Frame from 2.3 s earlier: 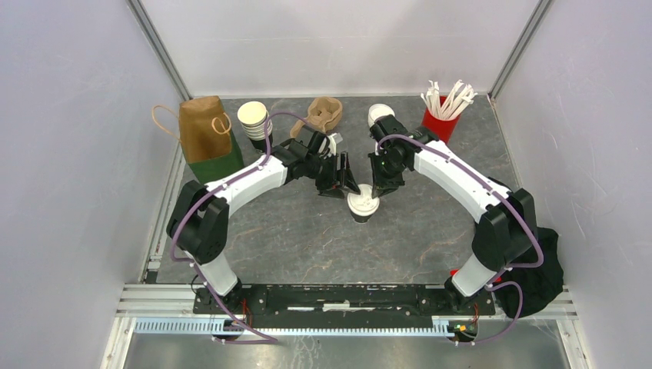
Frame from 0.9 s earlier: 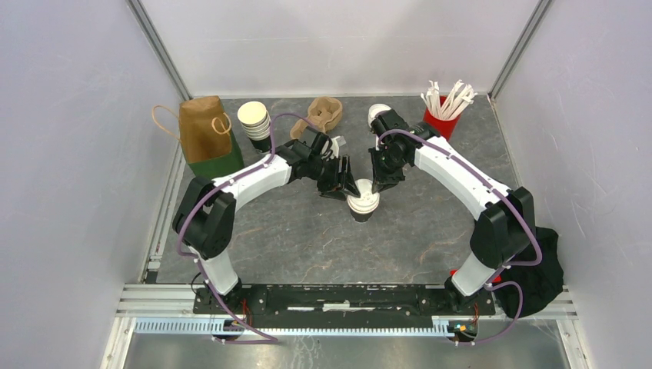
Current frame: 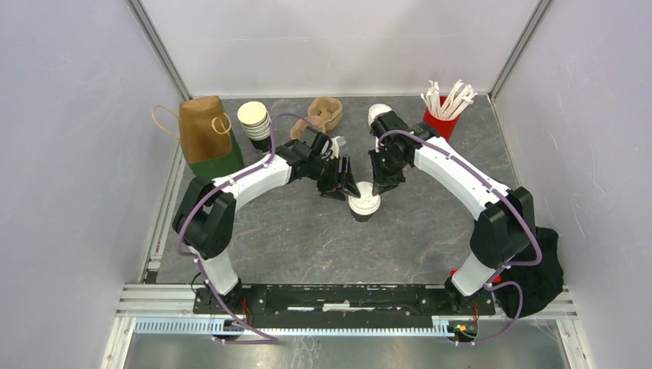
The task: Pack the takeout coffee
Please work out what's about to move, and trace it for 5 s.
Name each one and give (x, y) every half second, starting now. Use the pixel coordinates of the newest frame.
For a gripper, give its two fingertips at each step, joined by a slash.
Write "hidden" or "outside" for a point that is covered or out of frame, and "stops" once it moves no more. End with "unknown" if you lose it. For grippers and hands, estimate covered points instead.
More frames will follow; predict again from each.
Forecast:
robot's left gripper: (346, 199)/(360, 196) (345, 200)/(359, 197) (347, 200)/(358, 197) (346, 200)/(356, 198) (346, 200)/(355, 198) (344, 201)/(357, 198) (344, 185)/(357, 181) (344, 200)/(352, 197) (342, 197)/(355, 190) (340, 205)/(348, 201) (337, 197)/(350, 189)
robot's right gripper: (375, 192)/(377, 192) (377, 193)/(378, 193) (374, 193)/(376, 193) (372, 190)/(387, 190) (368, 201)/(374, 201) (369, 200)/(376, 200) (370, 198)/(379, 199) (366, 186)/(372, 187) (364, 186)/(374, 188) (365, 197)/(372, 199) (364, 189)/(372, 191)

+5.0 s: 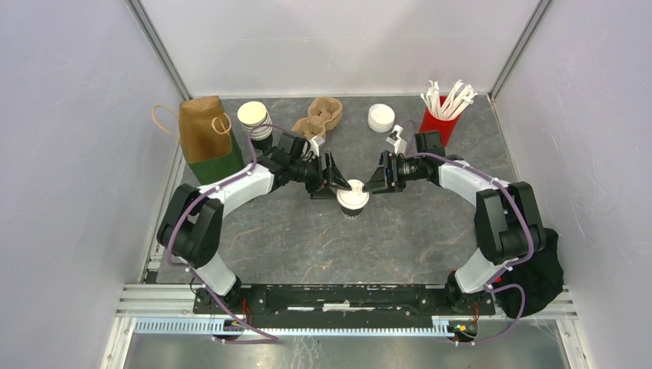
robot's left gripper: (337, 196)/(350, 189) (333, 197)/(338, 194) (334, 200)/(338, 197) (336, 199)/(338, 198) (335, 199)/(338, 197) (335, 205)/(343, 200) (341, 186)/(353, 180) (345, 198)/(357, 193) (339, 201)/(347, 197) (341, 205)/(348, 201) (342, 204)/(346, 202)

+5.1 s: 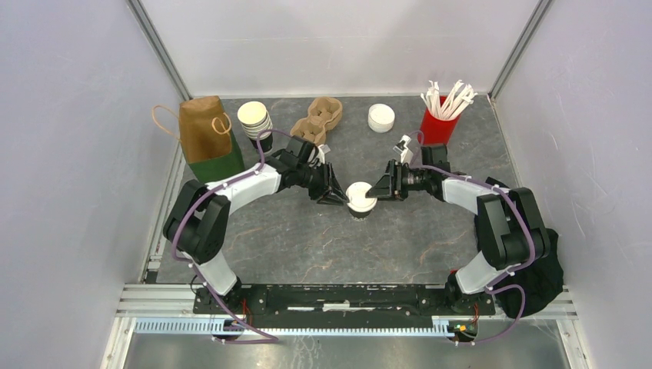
robot's left gripper: (343, 204)/(347, 202) (345, 202)/(350, 199) (343, 193)/(354, 189) (342, 192)/(353, 188) (346, 190)/(354, 186) (348, 191)/(353, 189) (348, 191)/(354, 188) (345, 193)/(357, 188) (344, 190)/(360, 183) (328, 181)/(348, 176) (311, 172)/(333, 172)
robot's right gripper: (367, 196)/(373, 198) (368, 196)/(375, 200) (371, 193)/(380, 197) (376, 187)/(380, 189) (379, 184)/(382, 186) (377, 190)/(379, 191) (378, 192)/(380, 193) (374, 191)/(379, 193) (376, 181)/(387, 184) (362, 188)/(383, 184) (346, 184)/(370, 171)

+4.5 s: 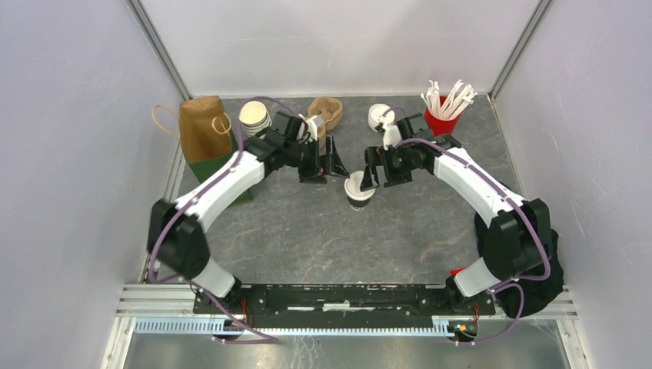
black paper coffee cup: (359, 193) (359, 193) (359, 193) (359, 193) (359, 193) (407, 195) (429, 198) (442, 200) stops
white plastic cup lid: (360, 186) (360, 186) (360, 186) (360, 186) (360, 186) (410, 187) (432, 191) (445, 194) stops
robot's left gripper: (328, 181)/(348, 176) (311, 172)/(333, 172) (307, 168)/(330, 167) (308, 169)/(330, 168) (309, 170)/(331, 169) (310, 170)/(333, 168) (311, 168)/(334, 166) (313, 169)/(335, 167) (312, 170)/(335, 166) (304, 140)/(322, 142) (307, 139)/(324, 144)
robot's right gripper: (362, 188)/(384, 185) (346, 184)/(370, 170) (346, 188)/(370, 173) (349, 189)/(373, 174) (349, 188)/(371, 175) (398, 184)/(424, 179) (429, 186)/(459, 186) (432, 178)/(464, 176) (402, 202)/(427, 195) (405, 201)/(430, 194) (404, 194)/(431, 189)

